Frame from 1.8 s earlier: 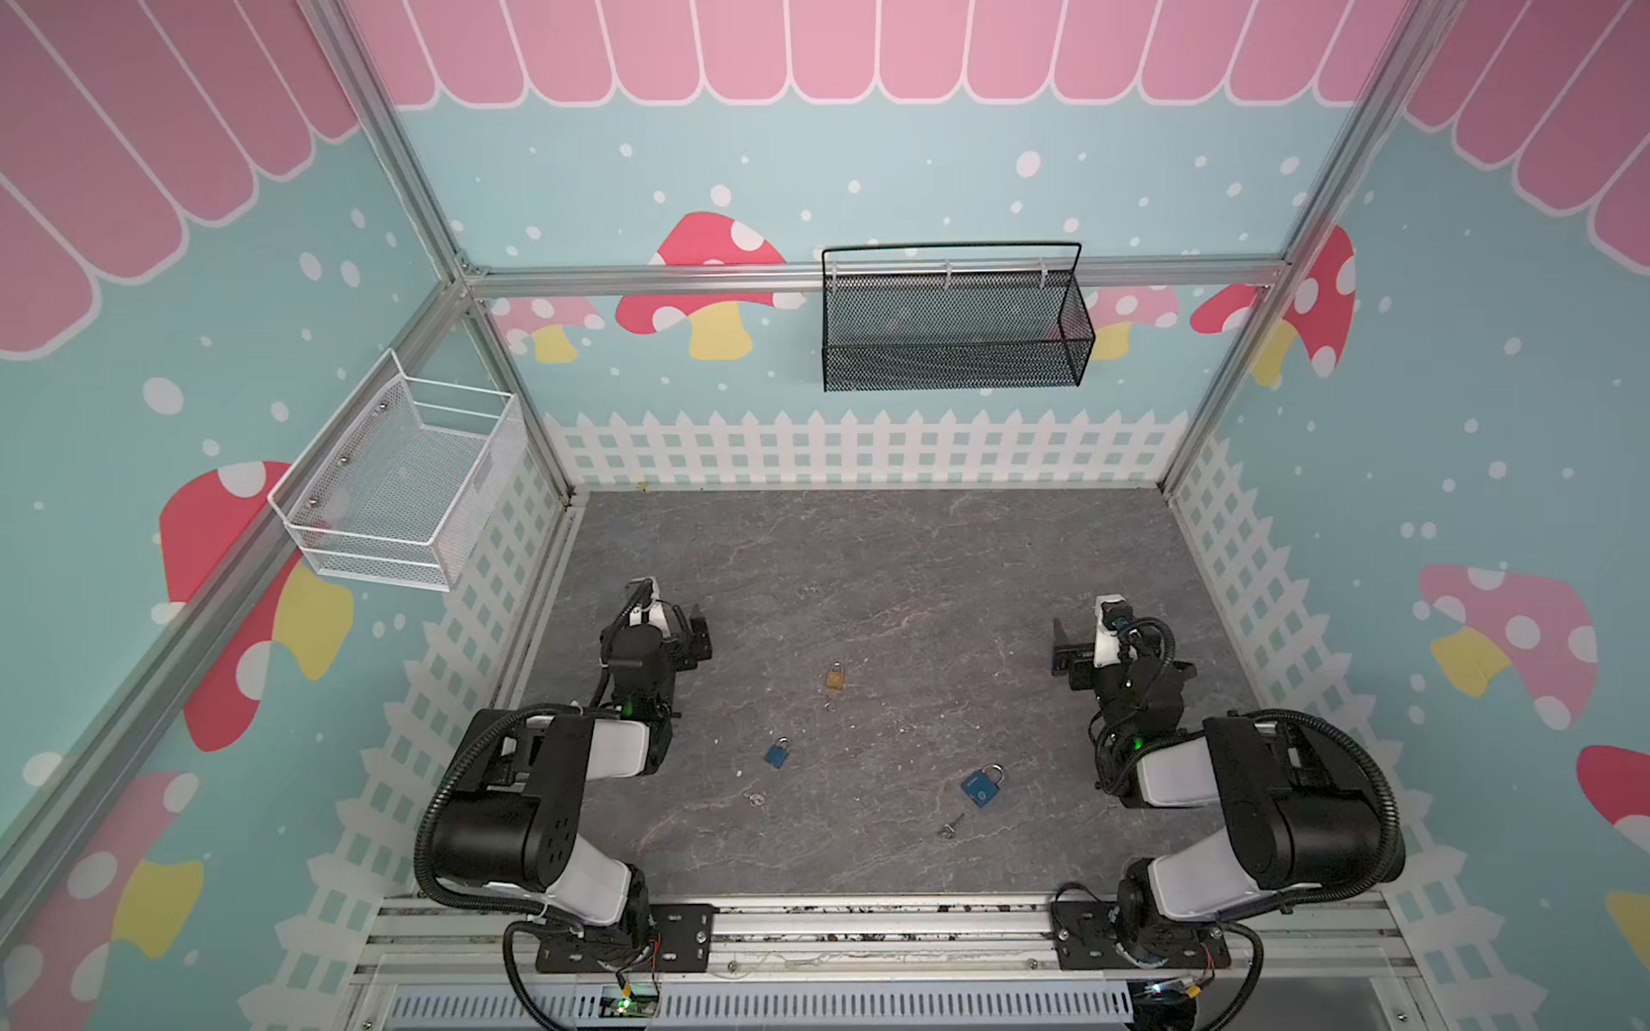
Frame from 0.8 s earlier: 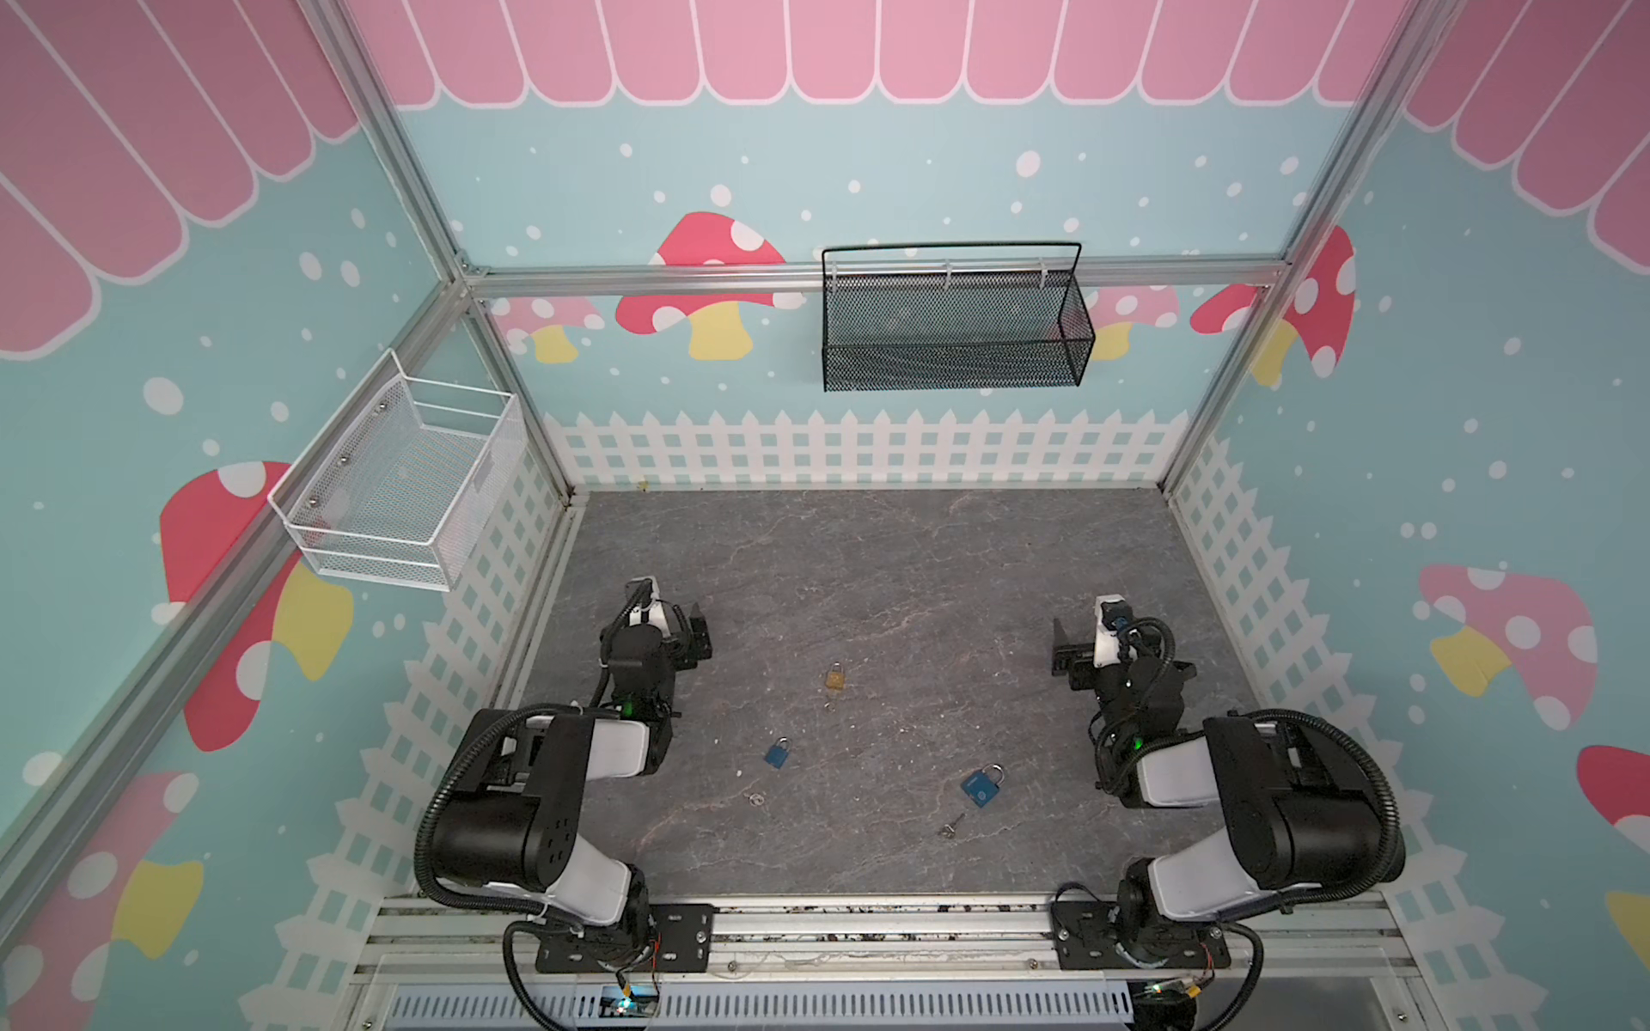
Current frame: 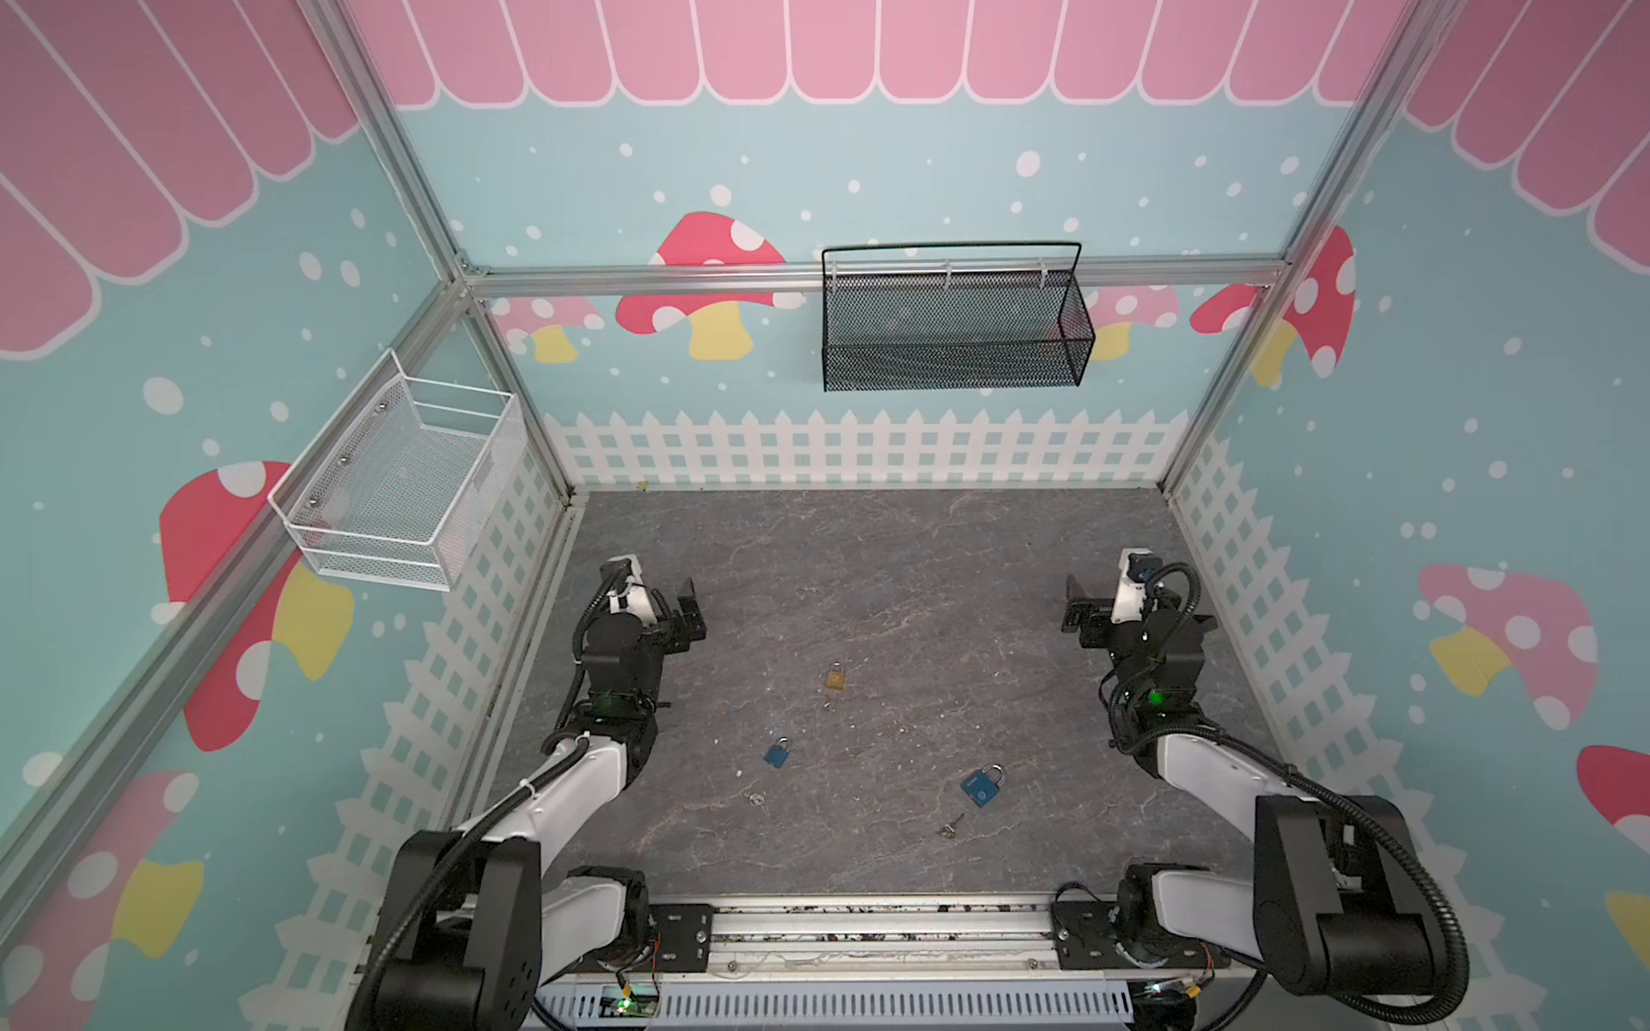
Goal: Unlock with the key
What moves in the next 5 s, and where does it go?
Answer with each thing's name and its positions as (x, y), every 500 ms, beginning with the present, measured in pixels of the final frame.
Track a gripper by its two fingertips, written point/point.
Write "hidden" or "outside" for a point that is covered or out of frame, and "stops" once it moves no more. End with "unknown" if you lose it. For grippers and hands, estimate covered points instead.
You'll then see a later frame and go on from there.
robot's left gripper: (622, 592)/(689, 582) (617, 604)/(672, 575) (704, 623)/(759, 611) (843, 705)/(893, 733) (915, 771)/(952, 807) (931, 808)/(959, 845) (933, 824)/(949, 847) (941, 830)/(948, 840) (944, 831)/(944, 832) (943, 782)/(944, 783) (927, 681)/(927, 681)
robot's right gripper: (1071, 578)/(1138, 579) (1070, 578)/(1124, 601) (1030, 601)/(1074, 617) (999, 658)/(1039, 666) (982, 717)/(1019, 724) (985, 716)/(1025, 724) (987, 713)/(1028, 721) (988, 713)/(1030, 721) (987, 714)/(1028, 721) (979, 707)/(1012, 714) (978, 674)/(997, 687)

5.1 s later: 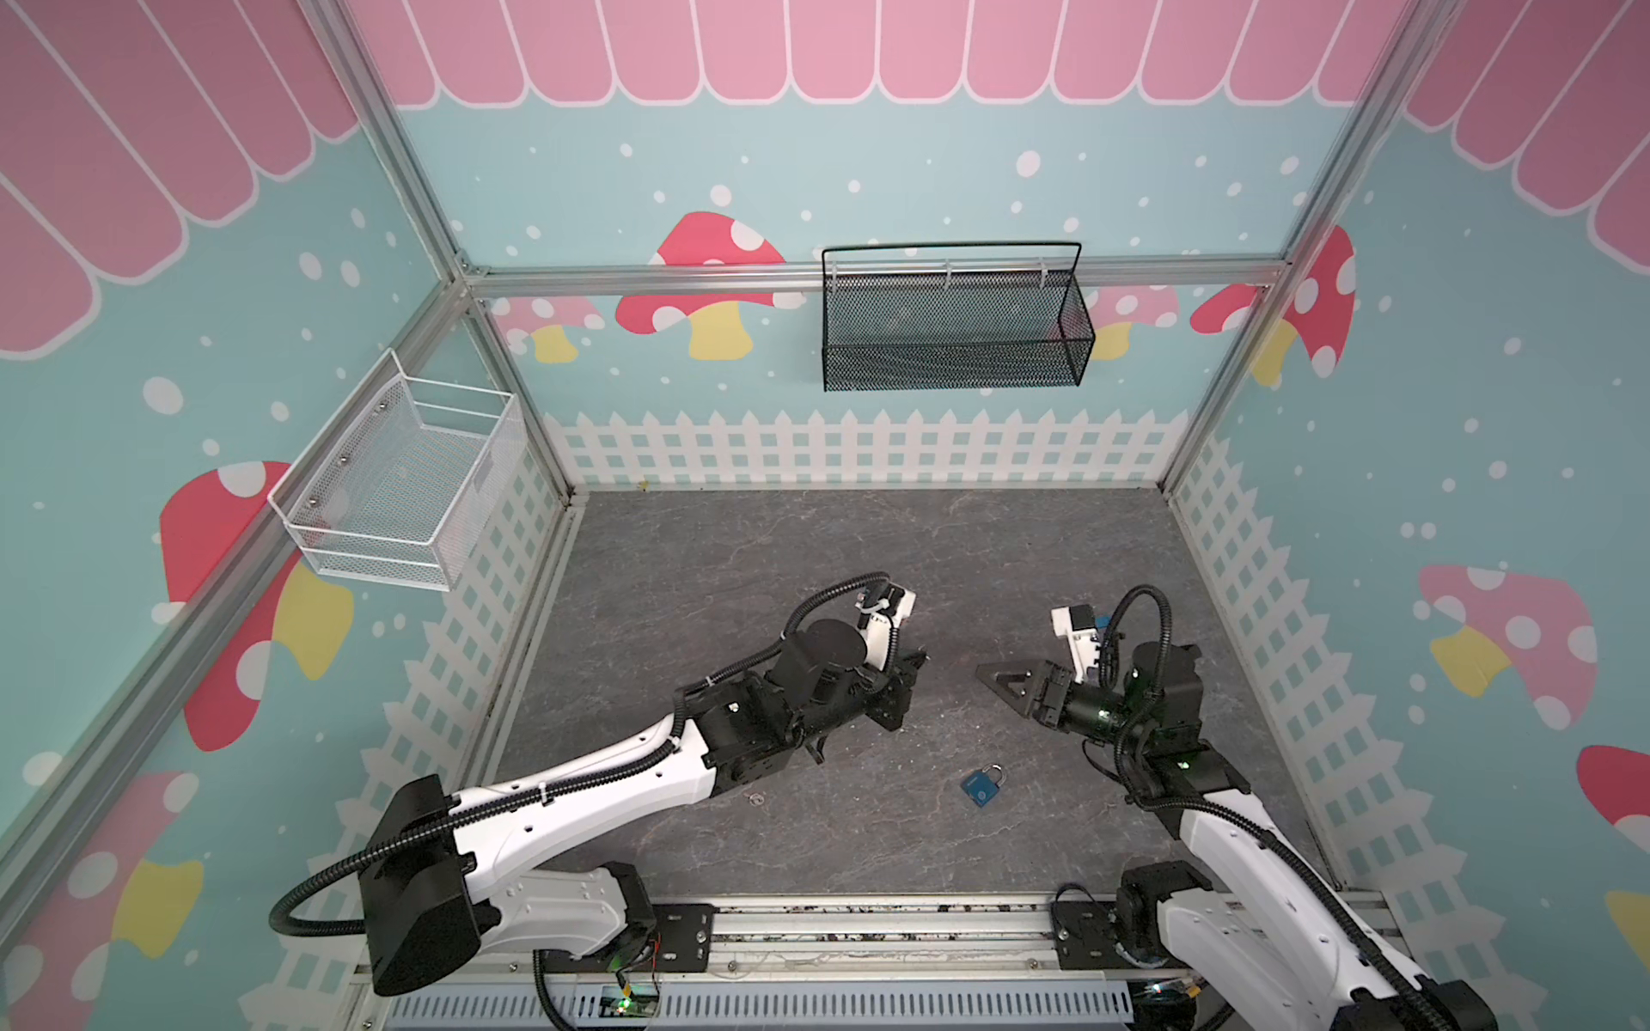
robot's left gripper: (922, 655)/(923, 656) (936, 613)/(937, 613) (944, 609)/(945, 609) (949, 603)/(950, 603) (942, 597)/(942, 597) (924, 599)/(925, 600) (922, 603)/(923, 604) (928, 605)/(928, 605) (923, 598)/(932, 599) (883, 616)/(898, 622) (929, 616)/(937, 624)
robot's right gripper: (978, 670)/(995, 681) (960, 651)/(974, 659) (953, 634)/(964, 642) (965, 613)/(965, 641) (951, 597)/(964, 603) (942, 612)/(957, 593) (925, 613)/(934, 596) (921, 612)/(922, 608) (927, 604)/(928, 603) (934, 584)/(934, 583) (934, 592)/(934, 591)

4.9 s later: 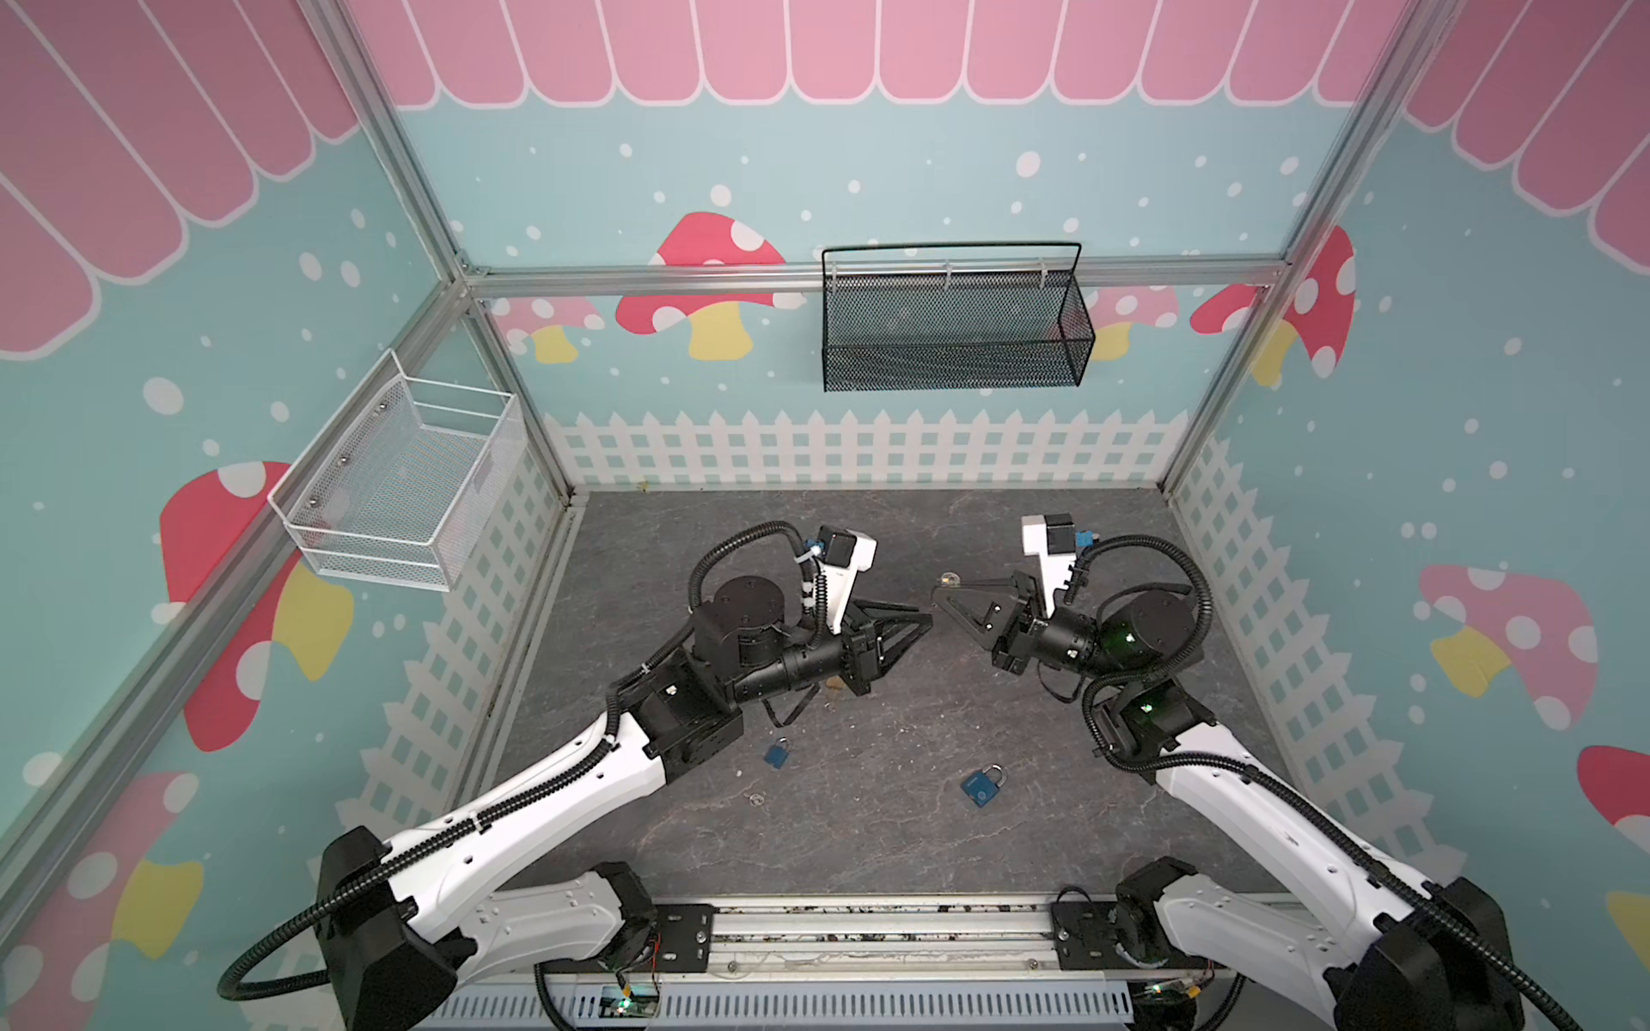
silver key on ring: (946, 588) (946, 593) (945, 596) (943, 597) (939, 595) (937, 594) (938, 593) (937, 595) (912, 581) (909, 579) (921, 586)
robot's left gripper: (920, 613)/(930, 621) (945, 621)/(948, 624) (944, 620)/(946, 622) (942, 623)/(943, 624) (939, 622)/(939, 623) (936, 618)/(936, 619) (935, 622)/(936, 622) (936, 618)/(938, 621) (914, 600)/(914, 601) (885, 584)/(885, 584) (901, 584)/(902, 585)

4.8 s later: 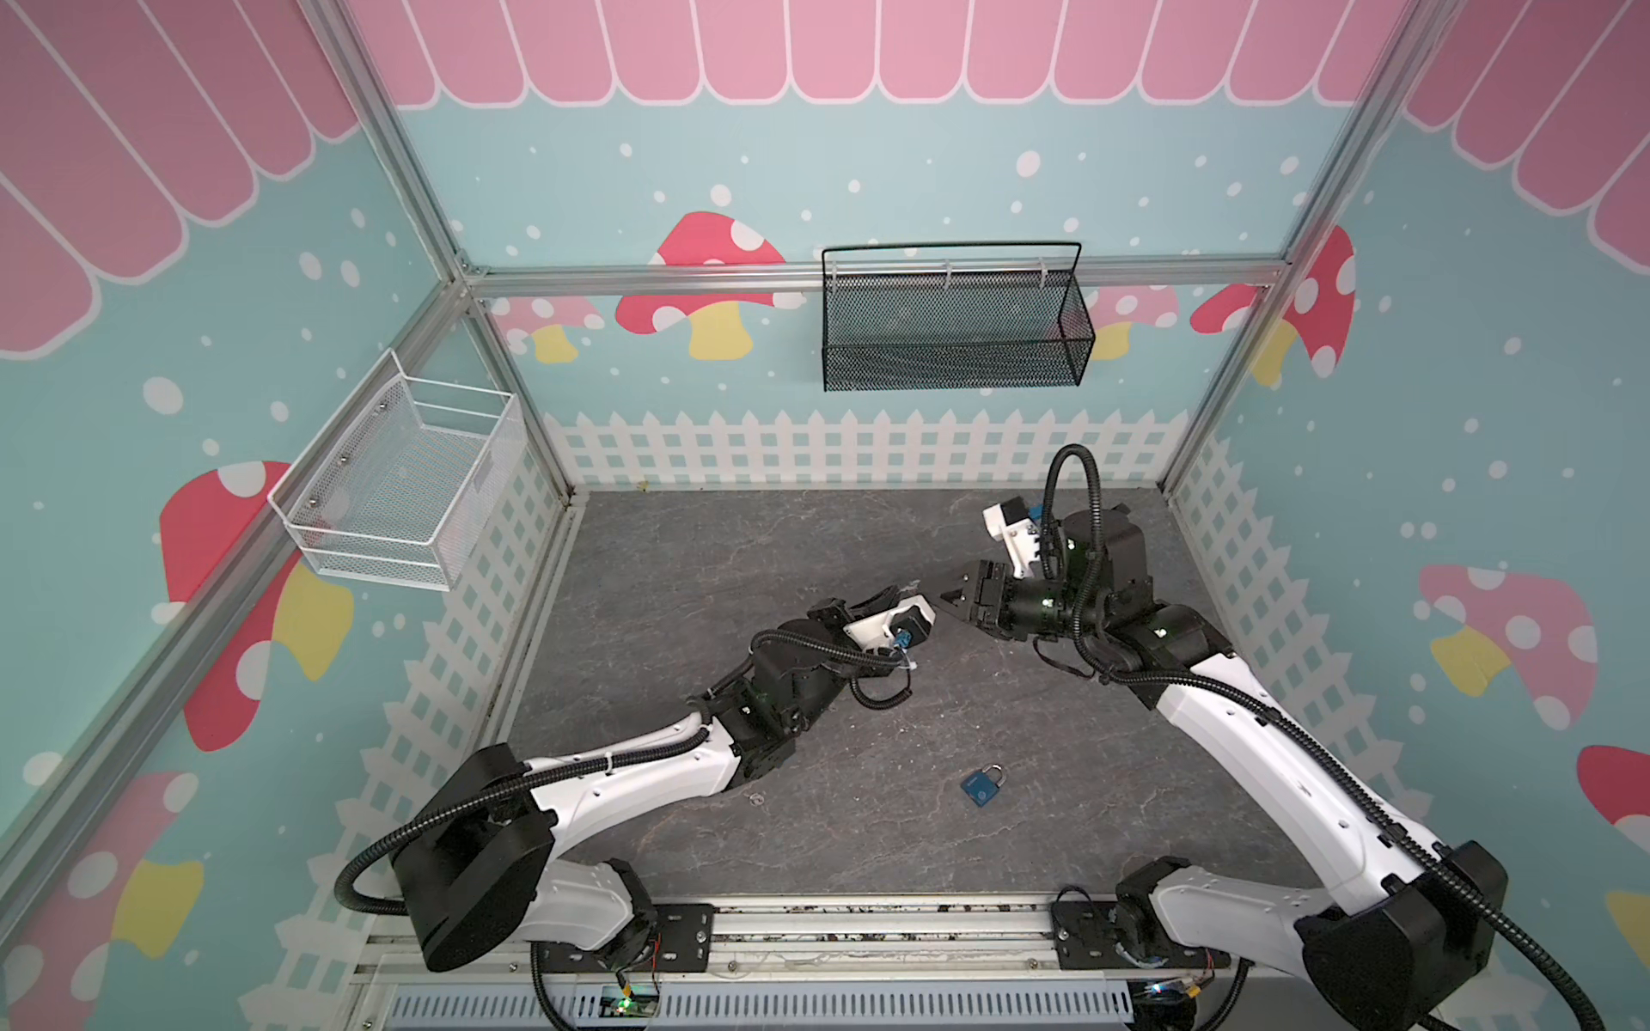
silver key on ring: (920, 585) (921, 587) (922, 589) (920, 585) (928, 580) (948, 584) stops
robot's left gripper: (897, 589)/(897, 589) (910, 587)/(910, 588) (913, 588)/(914, 589) (911, 585)/(914, 589) (897, 583)/(922, 614) (918, 563)/(937, 567) (943, 566)/(948, 567) (952, 574)/(954, 575) (951, 572)/(953, 572) (951, 568)/(951, 568) (941, 556)/(941, 556)
robot's right gripper: (919, 589)/(940, 600) (919, 588)/(932, 599) (921, 590)/(925, 595) (923, 587)/(924, 589) (954, 572)/(955, 573) (949, 587)/(950, 587) (960, 576)/(960, 575) (963, 572)/(963, 571) (962, 577)/(962, 576) (960, 580)/(962, 573) (962, 583)/(969, 559)

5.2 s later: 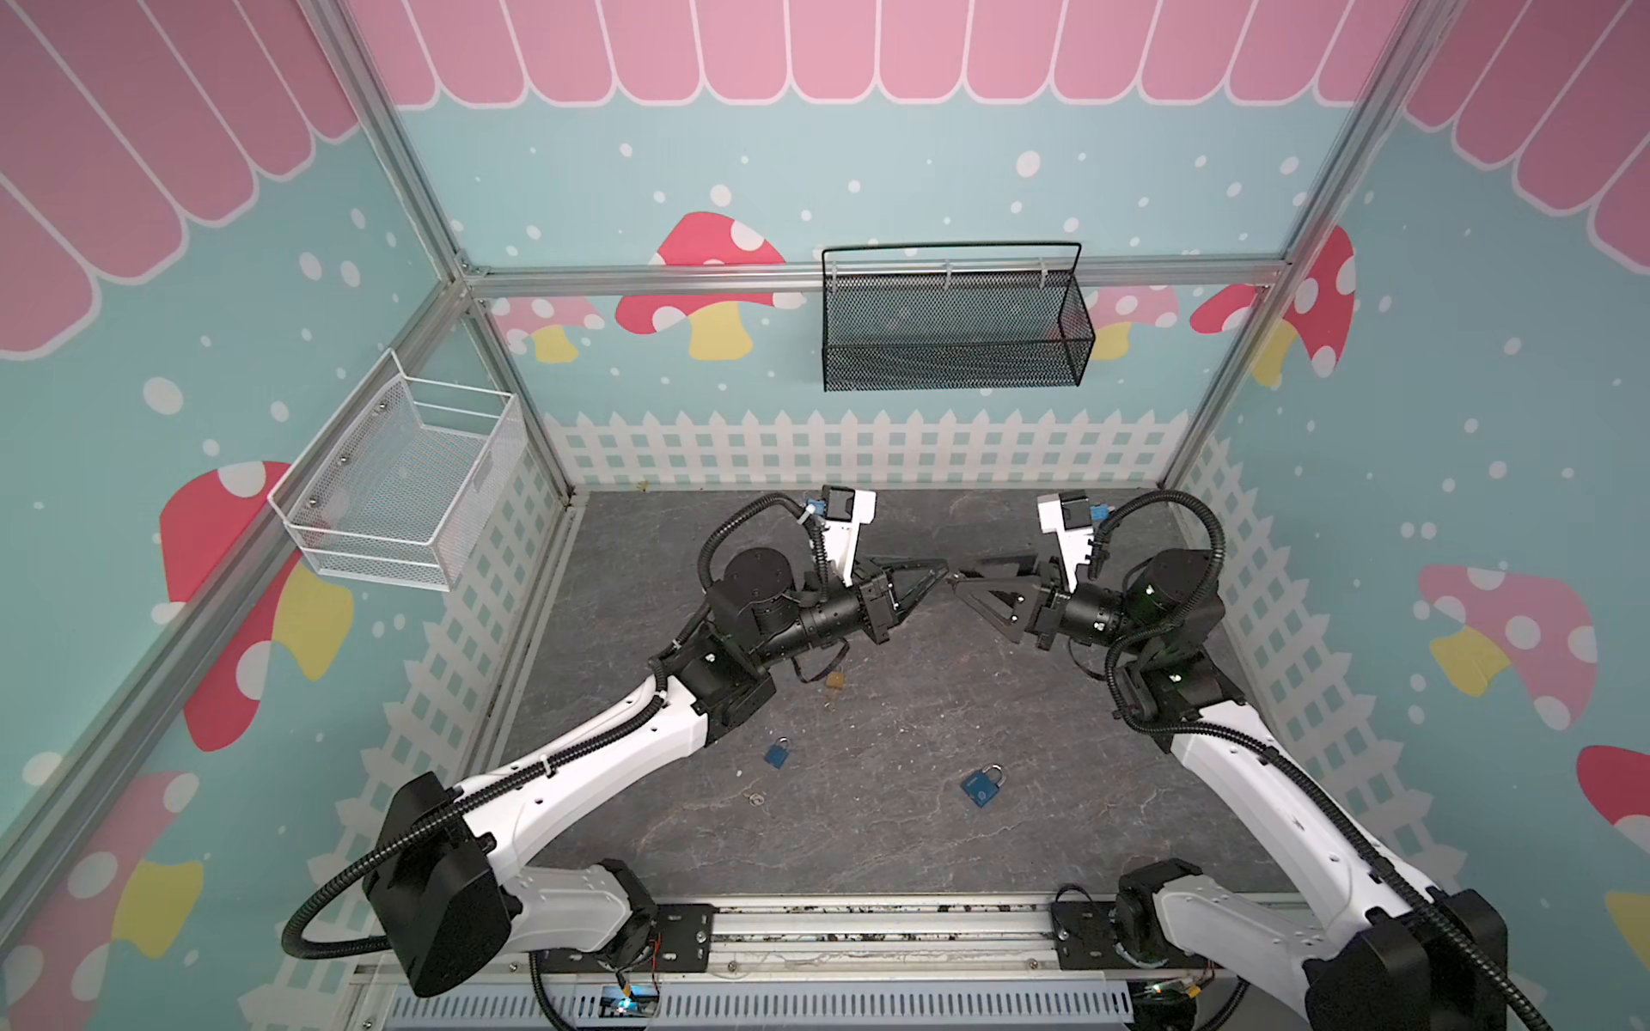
silver key on ring: (957, 575) (950, 581) (951, 579) (954, 575) (954, 575) (965, 578) (991, 611) (1026, 670) hidden hidden hidden
robot's left gripper: (945, 566)/(945, 566) (941, 570)/(942, 570) (939, 560)/(939, 560) (944, 562)/(945, 562) (946, 560)/(947, 560) (934, 551)/(947, 558) (909, 610)/(938, 616) (965, 742)/(1001, 764) (966, 772)/(998, 799) stops
robot's right gripper: (957, 584)/(961, 565) (952, 585)/(958, 573) (960, 581)/(968, 565) (955, 584)/(955, 574) (954, 582)/(954, 580) (958, 582)/(958, 581) (1000, 626)/(1000, 626) (1029, 673)/(1030, 674) (1046, 684)/(1046, 684) stops

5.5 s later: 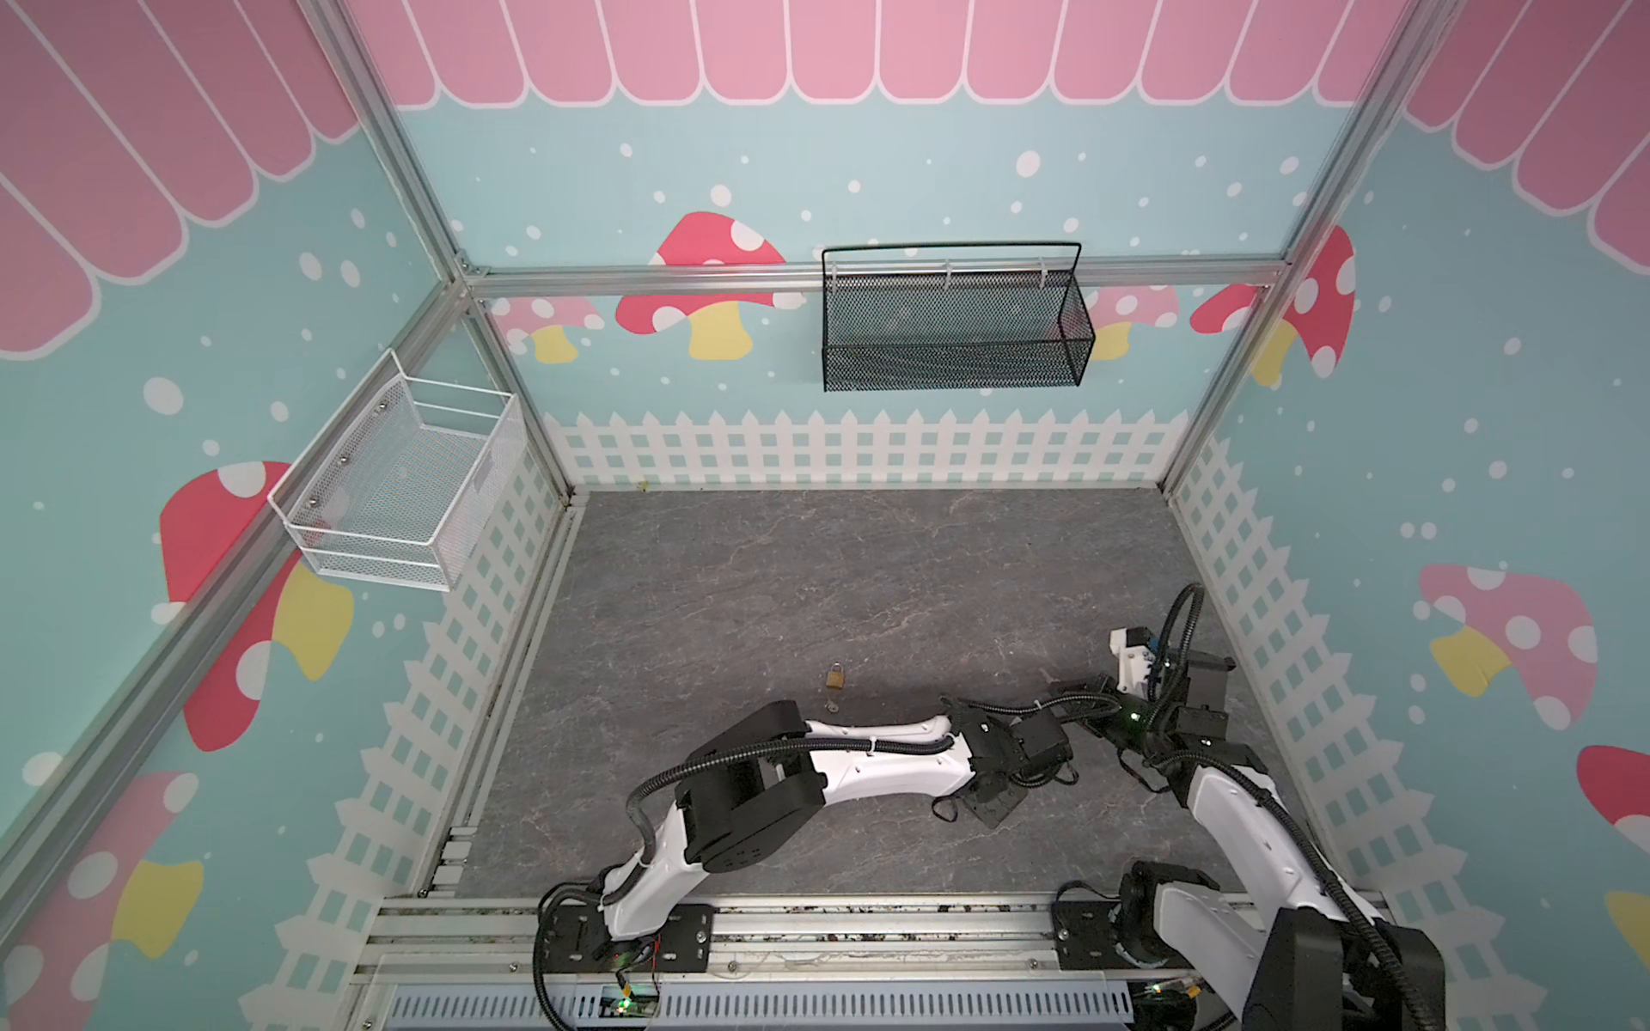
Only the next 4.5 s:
silver key on ring: hidden (1044, 662) (1003, 670) (932, 682) (896, 679) (897, 665) (895, 660) (891, 653) (888, 648) (896, 641)
robot's left gripper: (975, 781)/(988, 794) (960, 754)/(976, 765) (904, 676)/(921, 672) (872, 655)/(886, 643) (874, 647)/(886, 635) (876, 645)/(888, 632) (877, 642)/(888, 630) (876, 642)/(887, 629) (875, 633)/(886, 620) (890, 636)/(900, 622)
robot's right gripper: (1051, 688)/(1052, 689) (1054, 675)/(1055, 675) (1005, 675)/(1006, 675) (922, 701)/(923, 701) (902, 689)/(903, 689) (905, 676)/(907, 676) (903, 669)/(904, 669) (902, 666)/(903, 666) (897, 658)/(898, 658) (906, 645)/(907, 645)

